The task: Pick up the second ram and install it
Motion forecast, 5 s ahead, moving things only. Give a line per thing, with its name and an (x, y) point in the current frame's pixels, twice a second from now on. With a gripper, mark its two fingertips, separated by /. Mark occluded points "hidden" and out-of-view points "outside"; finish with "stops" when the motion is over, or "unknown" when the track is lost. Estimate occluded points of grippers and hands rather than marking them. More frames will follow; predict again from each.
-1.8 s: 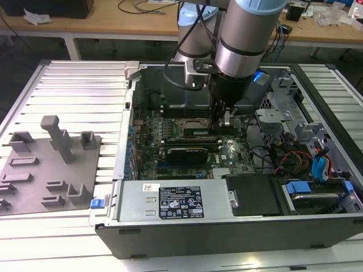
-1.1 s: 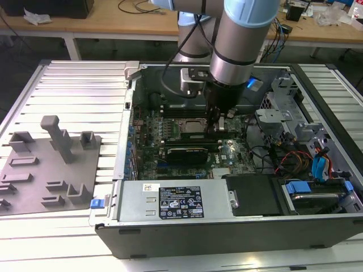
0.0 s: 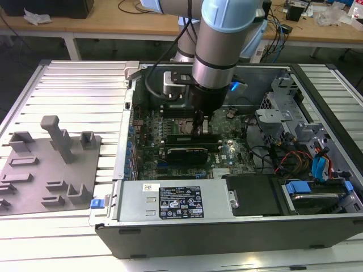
gripper: (190, 142)/(190, 144) (189, 143)/(189, 144) (189, 143)/(189, 144) (189, 143)/(189, 145) (189, 143)/(189, 144) (189, 143)/(189, 144) (189, 143)/(189, 144) (189, 144)/(189, 145) (189, 143)/(189, 146) (189, 140)/(189, 143) (190, 133)/(190, 133)

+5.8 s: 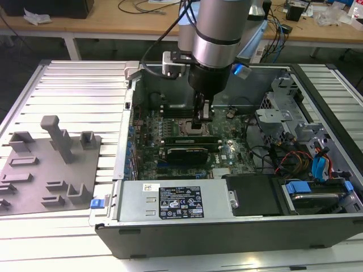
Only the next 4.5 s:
gripper: (191, 132)/(191, 132) (199, 136)/(199, 136) (206, 140)/(206, 140) (206, 143)/(206, 143) (202, 141)/(202, 141) (193, 141)/(193, 141) (175, 143)/(175, 143) (175, 143)/(175, 143) (183, 141)/(183, 141) (189, 134)/(189, 134)

